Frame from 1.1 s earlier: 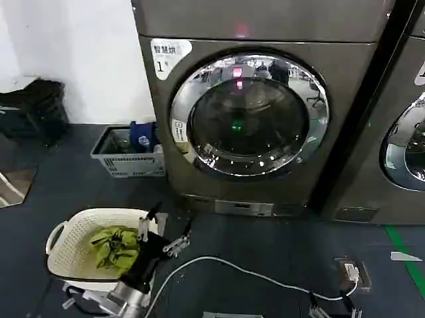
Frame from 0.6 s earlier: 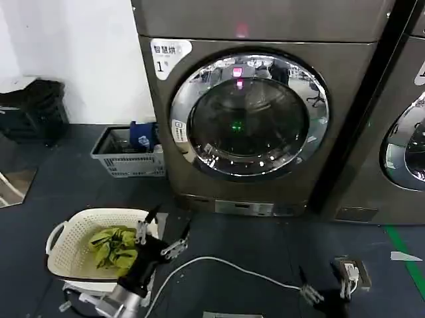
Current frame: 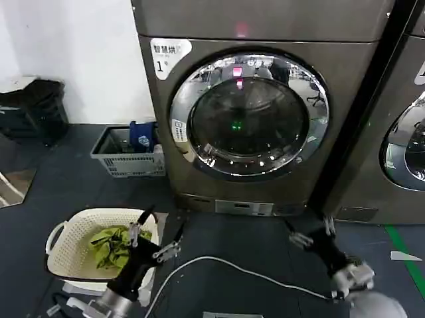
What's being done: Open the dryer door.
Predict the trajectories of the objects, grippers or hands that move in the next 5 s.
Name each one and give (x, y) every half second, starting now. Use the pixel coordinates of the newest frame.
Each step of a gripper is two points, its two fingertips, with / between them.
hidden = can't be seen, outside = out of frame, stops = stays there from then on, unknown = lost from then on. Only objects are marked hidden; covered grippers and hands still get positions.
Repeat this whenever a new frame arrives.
round chrome-rimmed dryer door: (249, 116) (249, 116) (249, 116) (249, 116) (249, 116) (249, 116) (249, 120) (250, 131) (255, 144) (271, 161) (282, 170)
left gripper: (153, 205)/(185, 221) (154, 207)/(186, 223) (154, 207)/(186, 223) (154, 207)/(186, 223) (152, 208)/(184, 224) (151, 208)/(183, 224) (142, 205)/(174, 221) (124, 197)/(155, 211) (113, 188)/(143, 202) (143, 183)/(170, 200) (192, 181)/(214, 206)
right gripper: (283, 219)/(313, 207) (256, 188)/(282, 175) (232, 174)/(257, 156) (212, 166)/(234, 146) (198, 161)/(219, 142) (184, 155)/(204, 138) (180, 164)/(195, 144) (190, 193)/(197, 163) (207, 225)/(206, 184) (256, 242)/(258, 198) (293, 229)/(302, 193)

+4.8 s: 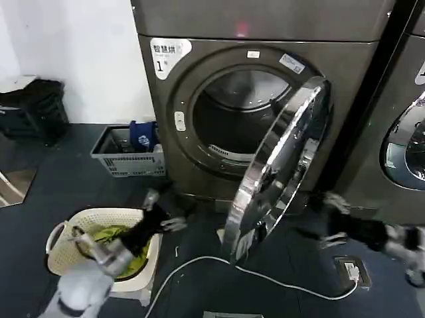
round chrome-rimmed dryer door: (278, 168) (289, 174) (318, 182) (342, 185) (361, 181) (380, 177) (392, 174) stops
left gripper: (172, 182)/(196, 205) (222, 180)/(242, 207) (262, 175)/(282, 204) (297, 172)/(317, 204) (321, 174)/(343, 206) (346, 175)/(369, 207) (321, 182)/(342, 214) (221, 196)/(234, 227) (180, 207)/(188, 230) (154, 217)/(157, 231) (127, 227)/(126, 231)

